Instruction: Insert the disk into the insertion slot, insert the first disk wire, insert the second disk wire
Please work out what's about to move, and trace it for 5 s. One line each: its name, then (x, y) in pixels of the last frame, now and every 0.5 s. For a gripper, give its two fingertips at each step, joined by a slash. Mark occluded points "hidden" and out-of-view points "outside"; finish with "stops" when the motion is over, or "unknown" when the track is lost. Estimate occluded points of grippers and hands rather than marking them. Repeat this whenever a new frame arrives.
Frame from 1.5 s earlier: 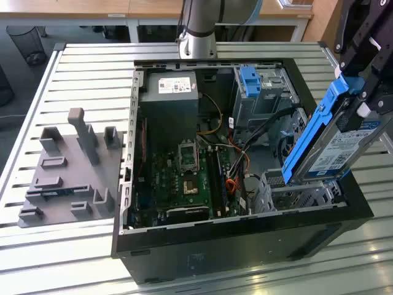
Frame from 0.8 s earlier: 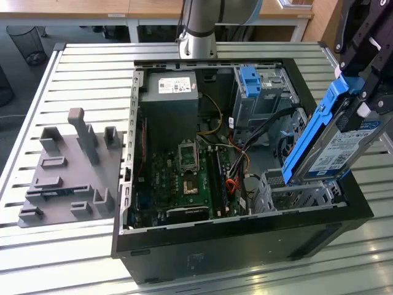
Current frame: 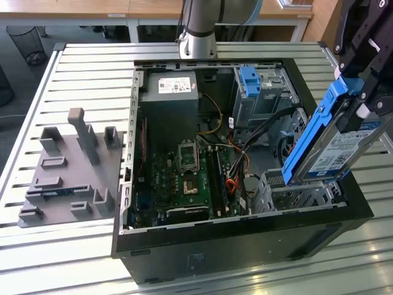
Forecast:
hard disk in blue caddy: (340, 135) (338, 135) (337, 135) (335, 136) (333, 136) (331, 136) (329, 136) (327, 136) (324, 136) (322, 137) (320, 138)
black two-finger gripper: (346, 130)/(341, 113) (343, 131)/(339, 113) (341, 131)/(336, 114) (339, 131)/(334, 114) (336, 131)/(332, 114) (333, 132)/(329, 114) (330, 132)/(326, 115) (327, 132)/(323, 115) (324, 132)/(320, 115) (322, 134)/(317, 117) (320, 135)/(315, 119)

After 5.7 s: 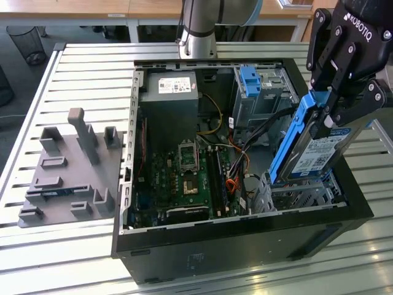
hard disk in blue caddy: (319, 140) (317, 140) (316, 140) (315, 140) (314, 141) (313, 143) (313, 144) (312, 145) (311, 147) (310, 149) (310, 150)
black two-finger gripper: (318, 136)/(314, 120) (316, 137)/(312, 121) (315, 137)/(311, 121) (314, 137)/(309, 121) (313, 138)/(309, 122) (312, 139)/(308, 123) (312, 141)/(307, 125) (311, 143)/(307, 127) (310, 144)/(306, 128) (309, 146)/(305, 130) (308, 148)/(304, 132)

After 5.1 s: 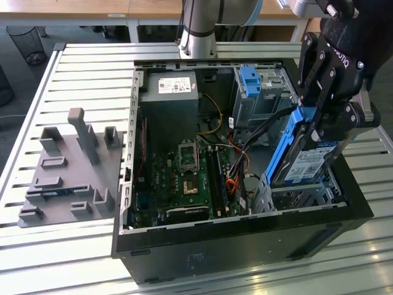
hard disk in blue caddy: (309, 151) (309, 152) (308, 153) (307, 154) (307, 155) (306, 156) (306, 157) (305, 157) stops
black two-finger gripper: (308, 149)/(303, 133) (307, 150)/(302, 134) (306, 152)/(302, 136) (305, 154)/(301, 138) (304, 154)/(301, 139) (304, 155)/(300, 140) (303, 156)/(300, 141) (303, 157)/(299, 142) (303, 158)/(299, 142) stops

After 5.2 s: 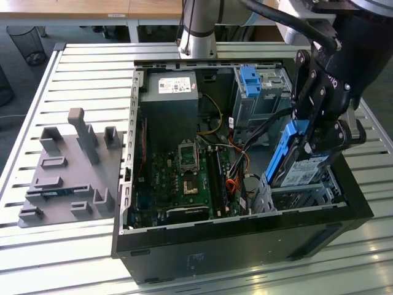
hard disk in blue caddy: (304, 160) (303, 162) (302, 163) (302, 164) (301, 165) (299, 167) (299, 169) (298, 171) (296, 172) (296, 174) (295, 176)
black two-finger gripper: (302, 160)/(298, 145) (301, 162)/(297, 146) (300, 163)/(296, 148) (299, 164)/(295, 149) (298, 166)/(295, 151) (297, 168)/(293, 153) (296, 170)/(292, 156) (294, 172)/(291, 158) (293, 174)/(290, 160) (292, 175)/(289, 161) (292, 177)/(289, 163)

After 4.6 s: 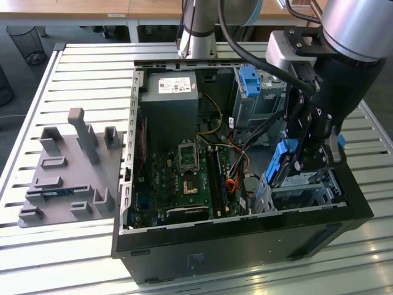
hard disk in blue caddy: (295, 175) (294, 176) (294, 178) (293, 179) (292, 181) (291, 182) (291, 183) (290, 185) (289, 186) (284, 195) (282, 199)
black two-finger gripper: (292, 176)/(289, 162) (291, 178)/(288, 163) (290, 179)/(287, 165) (289, 181)/(286, 167) (288, 182)/(285, 168) (287, 184)/(284, 170) (287, 185)/(284, 171) stops

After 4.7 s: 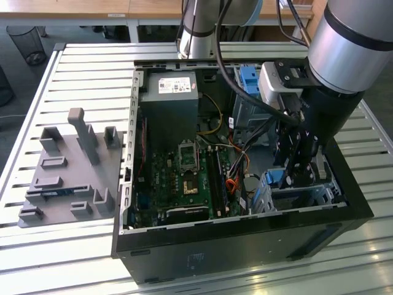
black two-finger gripper: (286, 191)/(281, 171) (284, 185)/(282, 172) (284, 181)/(282, 172) (284, 179)/(282, 173) (284, 178)/(282, 173) (284, 178)/(283, 172) (287, 177)/(286, 172) (291, 177)/(290, 171) (293, 173)/(292, 167) (296, 169)/(295, 163) (298, 165)/(297, 160)

